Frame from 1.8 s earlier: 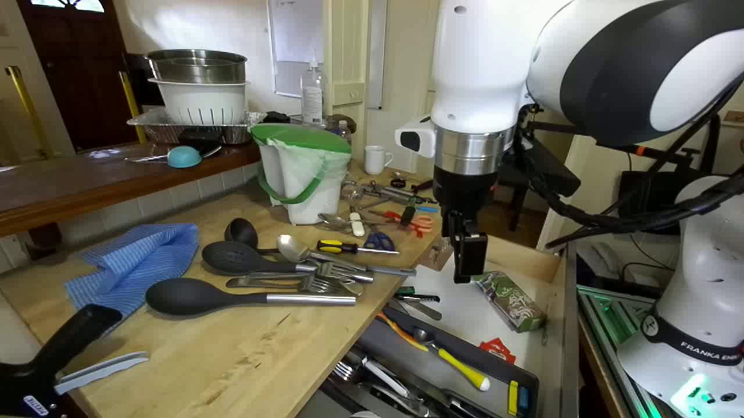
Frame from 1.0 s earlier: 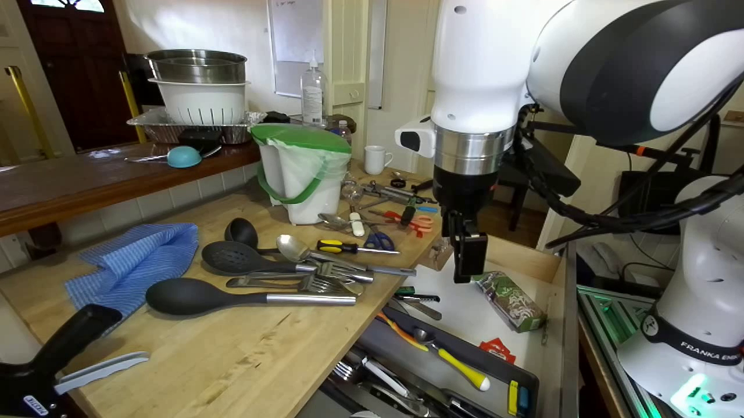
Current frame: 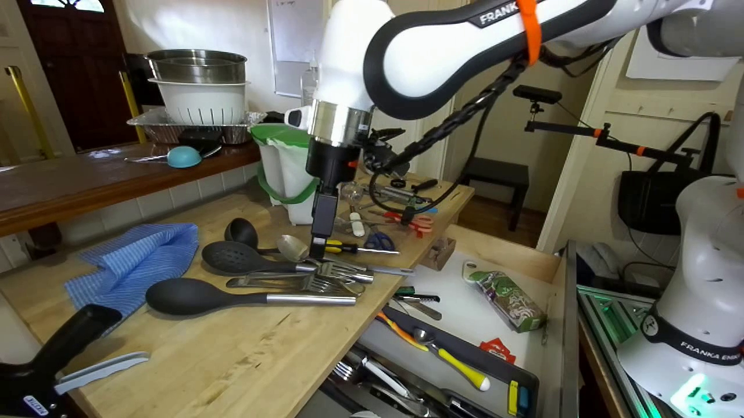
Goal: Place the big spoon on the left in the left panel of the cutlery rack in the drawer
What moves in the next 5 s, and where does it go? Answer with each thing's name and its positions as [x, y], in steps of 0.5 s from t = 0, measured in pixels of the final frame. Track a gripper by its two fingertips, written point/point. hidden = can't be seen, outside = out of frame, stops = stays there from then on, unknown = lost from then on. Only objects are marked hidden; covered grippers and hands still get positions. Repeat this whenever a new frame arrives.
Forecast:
big black spoon with steel handle: [250, 298] [250, 298] [250, 298] [250, 298] [250, 298] [249, 286] [246, 265] [349, 274] [430, 328] [452, 344] [455, 359]
gripper: [320, 231]/[318, 254] [307, 246]/[305, 270] [311, 248]/[312, 274] [293, 268]/[289, 299] [280, 283]/[273, 307] [273, 291]/[270, 299] [277, 259]/[275, 267] [380, 255]/[387, 260] [451, 296]/[463, 300] [474, 318]/[484, 324] [477, 343]/[482, 352]

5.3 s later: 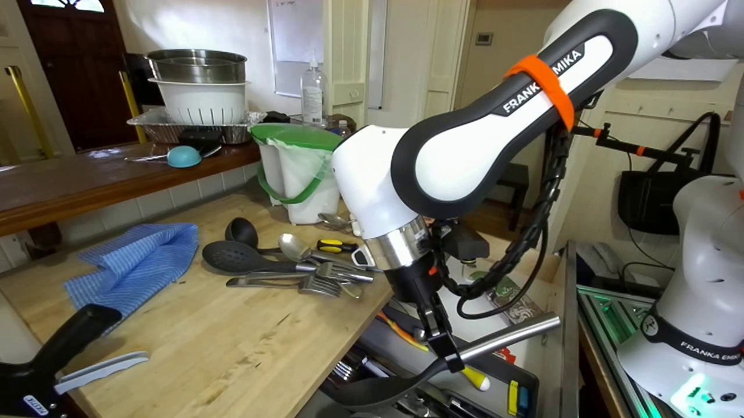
big black spoon with steel handle: [442, 365] [441, 367] [439, 378] [434, 389] hidden hidden hidden hidden hidden hidden hidden
gripper: [454, 356]/[457, 365] [450, 357]/[452, 367] [454, 371]/[455, 382] [427, 379]/[426, 392] [394, 392]/[394, 405] [403, 410]/outside outside [409, 386]/[406, 400] [399, 370]/[397, 383] [389, 392]/[386, 406] outside

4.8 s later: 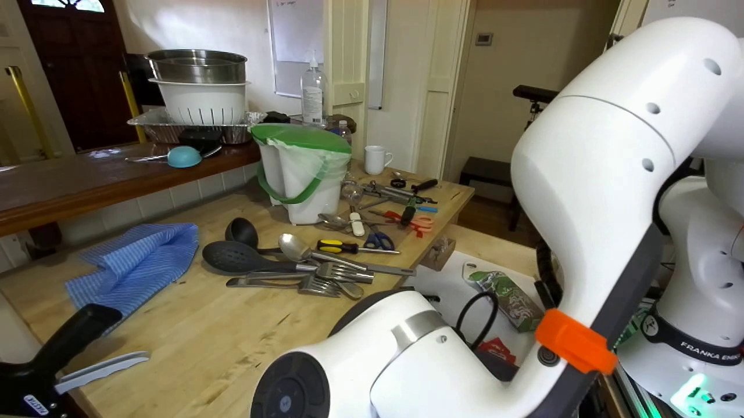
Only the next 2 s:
gripper: outside outside [382, 408]/outside [381, 395]/outside [382, 376]/outside

